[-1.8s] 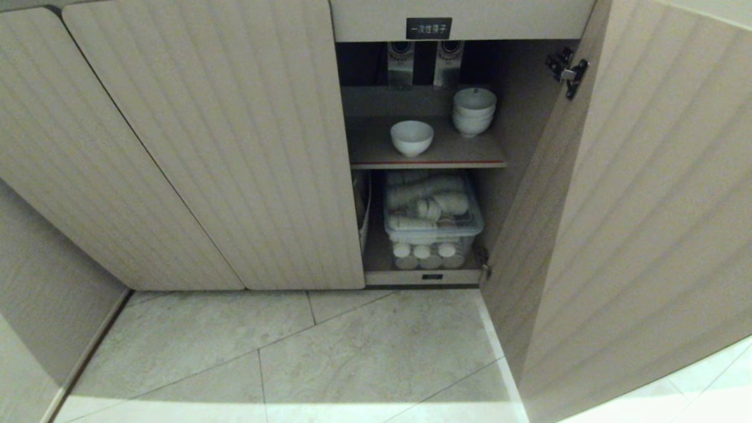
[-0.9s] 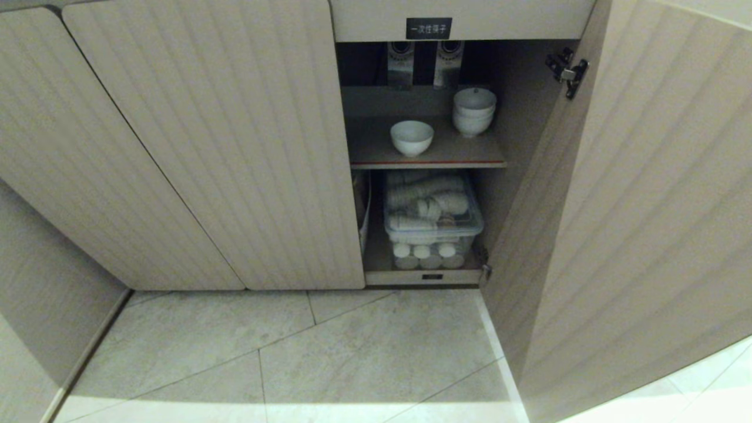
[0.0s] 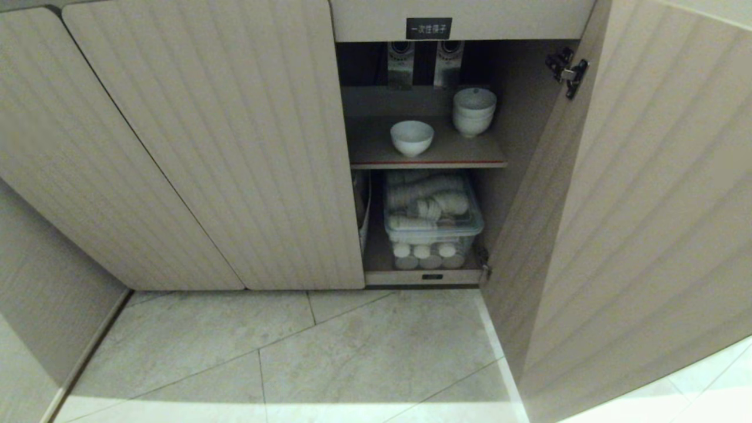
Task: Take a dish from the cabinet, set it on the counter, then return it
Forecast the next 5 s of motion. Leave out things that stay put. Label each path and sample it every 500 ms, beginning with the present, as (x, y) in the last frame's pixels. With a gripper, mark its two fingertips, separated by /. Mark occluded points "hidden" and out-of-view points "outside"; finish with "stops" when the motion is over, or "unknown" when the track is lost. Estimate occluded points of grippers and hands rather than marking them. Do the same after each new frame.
white bowl: (411, 137) (411, 137) (406, 137) (433, 137) (447, 138) (457, 138) (466, 139) (466, 139) (468, 142) (476, 159) (489, 187)

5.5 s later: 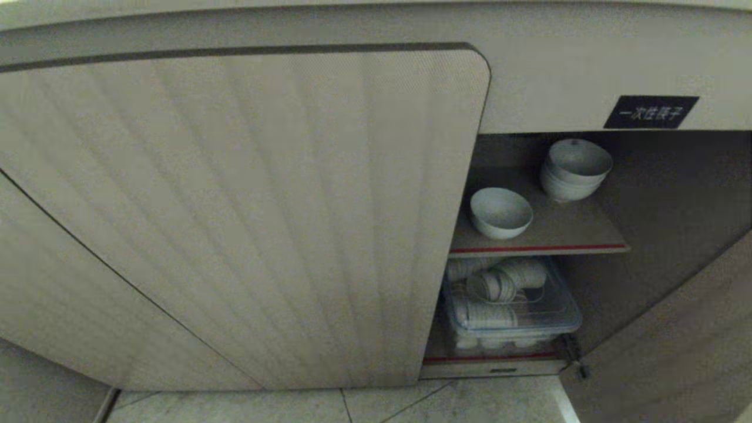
white bowl: (501, 213) (504, 220) (508, 227) stops
robot's right gripper: outside outside outside outside outside outside outside outside (727, 409)/(729, 406) (673, 370)/(674, 367) (622, 369)/(623, 367)

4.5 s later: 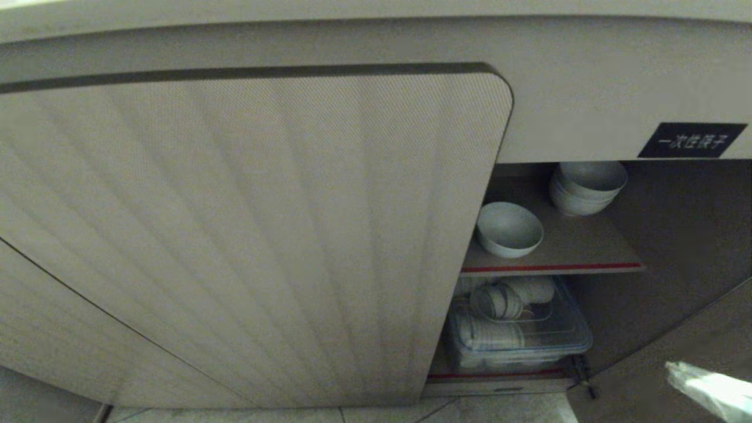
robot's right gripper: (669, 369)/(671, 367) (618, 366)/(620, 365) (566, 308)/(567, 307) (564, 282)/(566, 282) (560, 271)/(561, 271) (552, 256)/(554, 256) (551, 250)/(553, 250) (553, 245)/(555, 246) (544, 243)/(565, 247) (533, 234)/(569, 241) (521, 229)/(562, 237)

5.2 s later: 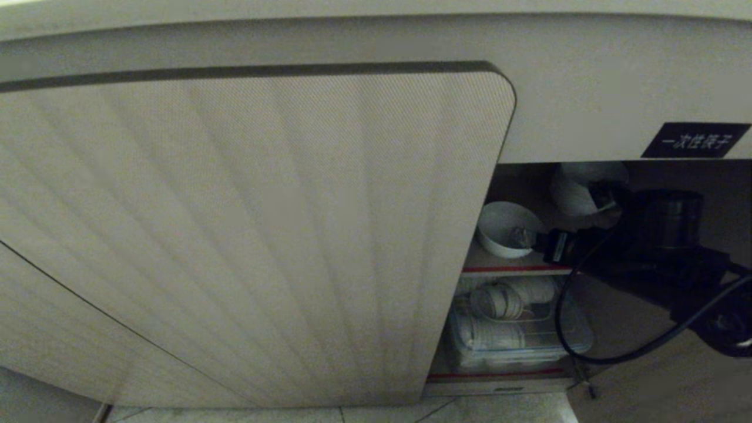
robot's right gripper: (515, 232)/(557, 239) (507, 226)/(553, 233) (505, 227)/(553, 234) (503, 226)/(551, 233) (501, 225)/(548, 232) (504, 223)/(553, 231) stops

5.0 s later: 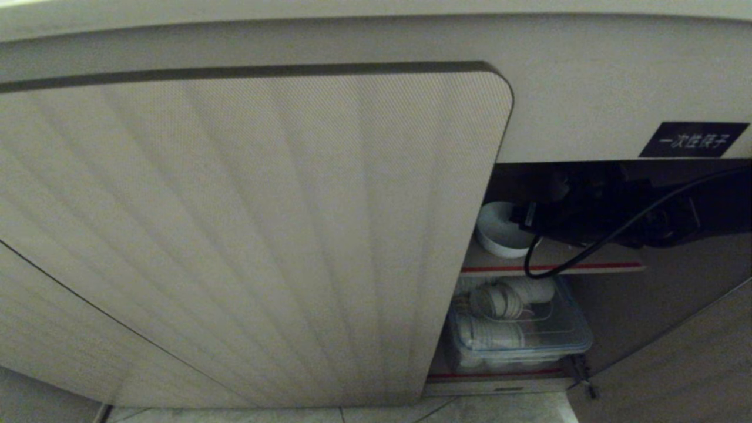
white bowl: (509, 229) (508, 229) (507, 222) (507, 212) (507, 215) (511, 221) (512, 224) (510, 221) (510, 220) (510, 221) (513, 230)
robot's right gripper: (504, 218)/(553, 231) (503, 219)/(551, 232) (519, 224)/(533, 227) (524, 225)/(529, 226) (526, 229)/(531, 230) (532, 236)/(537, 238) (534, 235)/(538, 236) (532, 232)/(536, 234) (532, 233)/(536, 235) (530, 235)/(534, 237) (535, 245)/(539, 247)

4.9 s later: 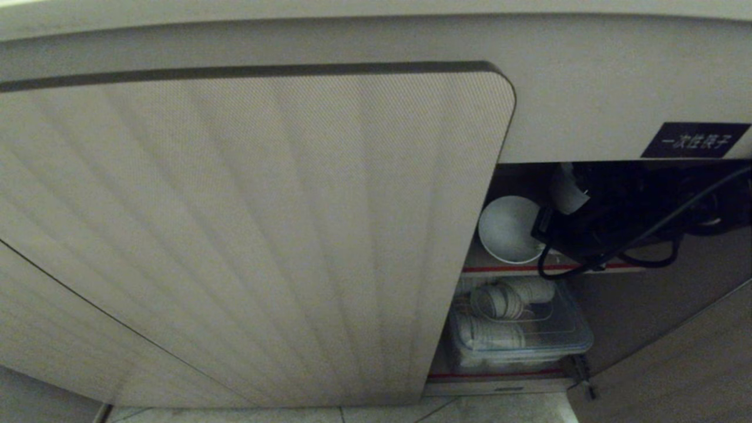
white bowl: (512, 229) (516, 237) (518, 251) (520, 264) (524, 276) (534, 286) (542, 303) (548, 329) (571, 354) (606, 380) (637, 410)
robot's right gripper: (534, 244)/(538, 246) (537, 253)/(541, 255) (541, 267)/(546, 269) (545, 278)/(550, 280) (552, 287)/(556, 289) (557, 300)/(562, 302) (568, 315)/(573, 317) (575, 338)/(580, 340) (600, 367)/(605, 369) (634, 383)/(640, 384) (673, 422)/(678, 421)

